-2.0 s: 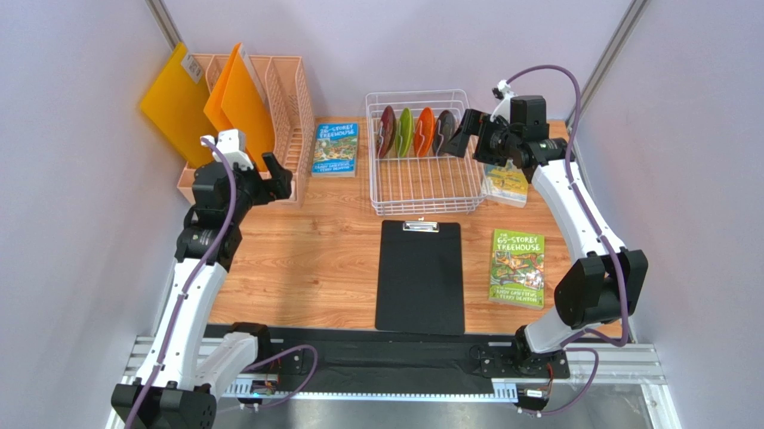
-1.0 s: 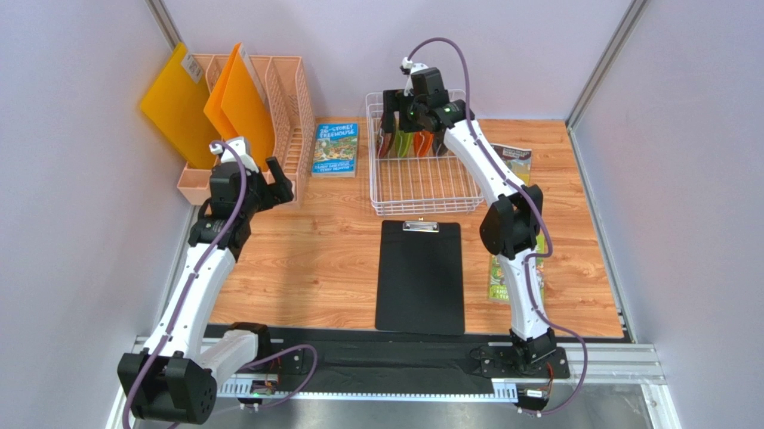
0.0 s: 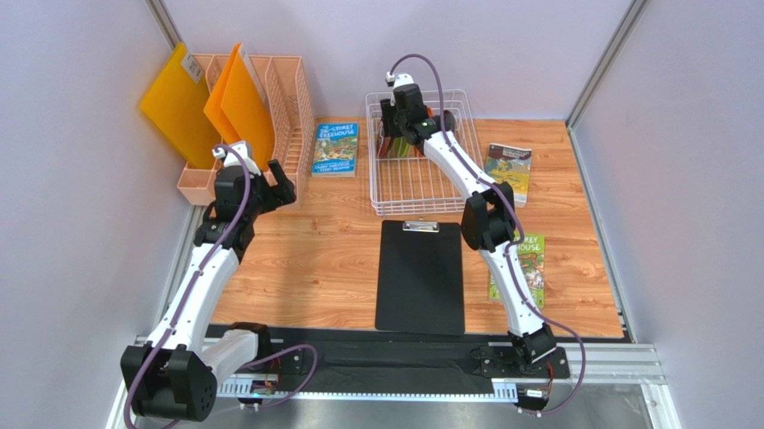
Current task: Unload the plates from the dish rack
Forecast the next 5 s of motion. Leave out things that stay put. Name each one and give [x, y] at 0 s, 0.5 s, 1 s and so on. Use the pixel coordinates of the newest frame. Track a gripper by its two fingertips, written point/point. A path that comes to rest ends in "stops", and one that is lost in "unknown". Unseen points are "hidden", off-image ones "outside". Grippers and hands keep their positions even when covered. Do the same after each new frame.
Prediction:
dark red floral plate: [387, 131] [389, 133] hidden hidden [404, 164] [372, 221] [350, 215] [343, 209] [339, 212] [320, 228] [305, 243]
robot's left gripper: [260, 194]/[291, 184] [257, 195]/[289, 185] [257, 197]/[288, 187] [262, 196]/[293, 187] [295, 202]/[320, 196] [296, 218]/[319, 213] [310, 224]/[324, 217] [320, 209]/[321, 208] [315, 209]/[316, 209] [301, 217]/[301, 217] [285, 237]/[285, 236]
robot's right gripper: [388, 127]/[400, 125] [399, 129]/[400, 128] [393, 128]/[395, 128] [408, 106]/[410, 106] [423, 159]/[425, 158] [389, 213]/[390, 213] [365, 207]/[367, 206] [354, 201]/[355, 201] [350, 201]/[354, 202] [348, 200]/[361, 201] [363, 190]/[377, 191]

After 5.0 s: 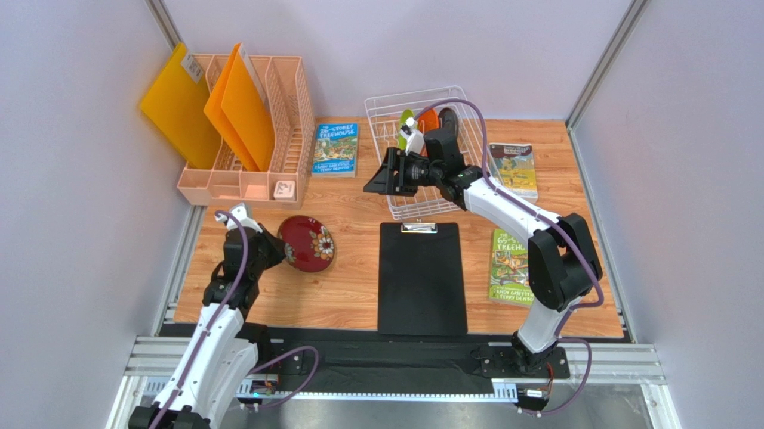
lime green plate: [407, 135] [407, 135] [407, 135] [407, 135] [407, 135] [407, 135] [412, 137] hidden [421, 113] [388, 173] [385, 177]
robot's left gripper: [281, 241]/[282, 241] [271, 248]/[271, 248] [265, 259]/[269, 256] [266, 263]/[274, 259] [267, 249]/[283, 241] [308, 201]/[326, 195] [330, 189]/[347, 185] [329, 189]/[346, 184] [336, 181]/[351, 178] [357, 172]/[368, 167] [360, 175]/[369, 172]
robot's right gripper: [364, 189]/[379, 191] [378, 180]/[392, 183] [391, 168]/[409, 170] [397, 158]/[418, 160] [403, 126]/[426, 126] [415, 138]/[425, 137] [423, 138]/[425, 137] [422, 128]/[424, 127] [436, 116]/[438, 116] [397, 180]/[399, 180] [395, 179]/[397, 179]

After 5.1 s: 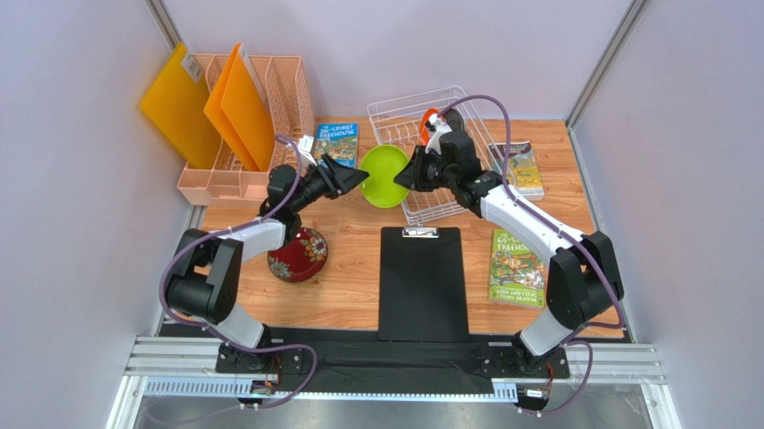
lime green plate: [386, 176] [385, 166] [377, 169] [340, 197] [299, 233] [297, 247] stops
robot's left gripper: [359, 176]/[368, 173] [356, 177]/[366, 173] [365, 162]/[365, 162] [327, 189]/[327, 189] [282, 234]/[282, 234] [279, 246]/[284, 242] [273, 255]/[286, 248] [271, 265]/[288, 256] [265, 256]/[287, 244] [301, 204]/[322, 197] [337, 160]/[356, 156]
robot's right gripper: [396, 179]/[398, 179] [394, 170]/[395, 170] [385, 174]/[387, 175] [408, 167]/[428, 171] [418, 165]/[438, 168] [422, 166]/[442, 170] [429, 157]/[450, 162] [430, 154]/[451, 159] [437, 125]/[461, 129] [436, 128]/[452, 129] [440, 129]/[448, 130]

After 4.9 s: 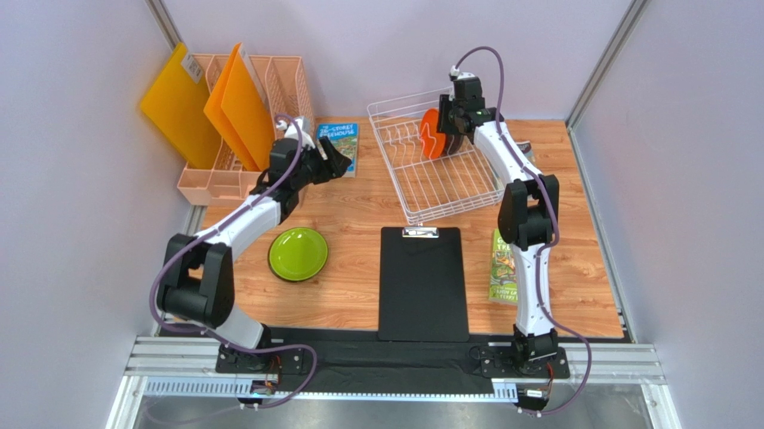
orange plate: [433, 133] [434, 133] [437, 131] [445, 128] [423, 152] [423, 158] [410, 163] [400, 170] [338, 205] [304, 242] [300, 248]
robot's left gripper: [332, 165]/[351, 160] [356, 152]/[373, 148] [371, 134]/[387, 130] [378, 139]/[393, 135] [390, 153]/[406, 151] [384, 163]/[400, 161] [385, 157]/[400, 155] [383, 162]/[383, 162] [319, 199]/[319, 199] [282, 237]/[282, 237] [275, 245]/[284, 241]
robot's right gripper: [440, 128]/[450, 128] [445, 132]/[445, 132] [451, 125]/[452, 125] [461, 128]/[462, 127] [442, 147]/[443, 147] [439, 164]/[440, 164] [427, 164]/[427, 165] [416, 171]/[423, 174] [429, 164]/[444, 170] stops

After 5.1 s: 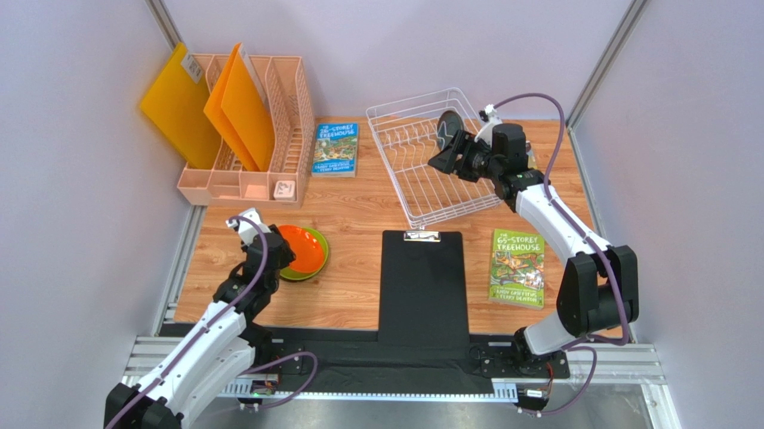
robot's left gripper: [273, 247]/[286, 241] [269, 252]/[289, 242] [268, 260]/[290, 250] [264, 256]/[293, 242] [310, 191]/[338, 186] [350, 169]/[375, 168] [367, 150]/[391, 148] [371, 148]/[394, 147] [371, 148]/[395, 147] [370, 154]/[394, 152] [380, 158]/[401, 156]
robot's right gripper: [430, 162]/[446, 167] [439, 150]/[457, 156] [447, 145]/[464, 151] [454, 124]/[474, 129] [457, 127]/[475, 129] [459, 126]/[470, 127] [460, 128]/[463, 128] [457, 128]/[460, 128] [462, 125]/[465, 124] [478, 117]/[481, 117] [465, 138]/[469, 138]

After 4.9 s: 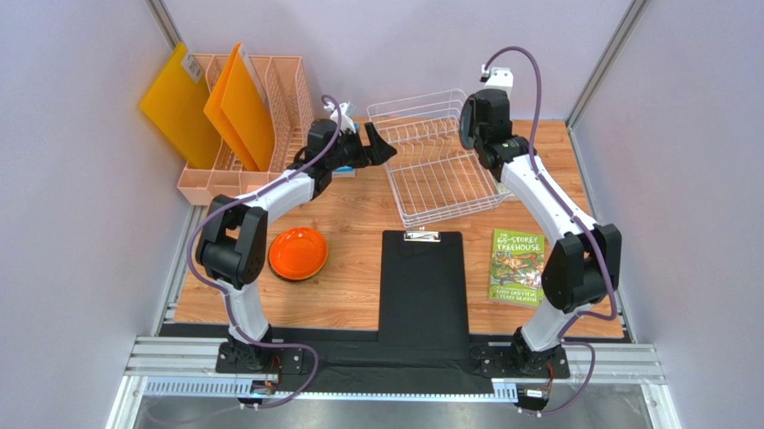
dark blue-grey plate: [468, 123] [426, 161] [412, 165] [405, 164] [390, 177] [343, 198] [316, 217] [302, 235] [300, 243] [297, 248] [297, 250]
robot's left gripper: [374, 153]/[396, 151] [382, 164]/[402, 161] [381, 164]/[400, 161] [391, 162]/[395, 160] [386, 165]/[387, 164] [344, 182]/[346, 182] [298, 223]/[301, 222] [285, 233]/[288, 232] [285, 240]/[287, 239] [279, 248]/[290, 243] [273, 256]/[289, 247]
robot's right gripper: [482, 120]/[486, 120] [442, 159]/[445, 160] [428, 164]/[430, 165] [419, 164]/[420, 166] [416, 169]/[418, 172] [423, 160]/[436, 167] [426, 167]/[439, 173] [427, 172]/[441, 177] stops

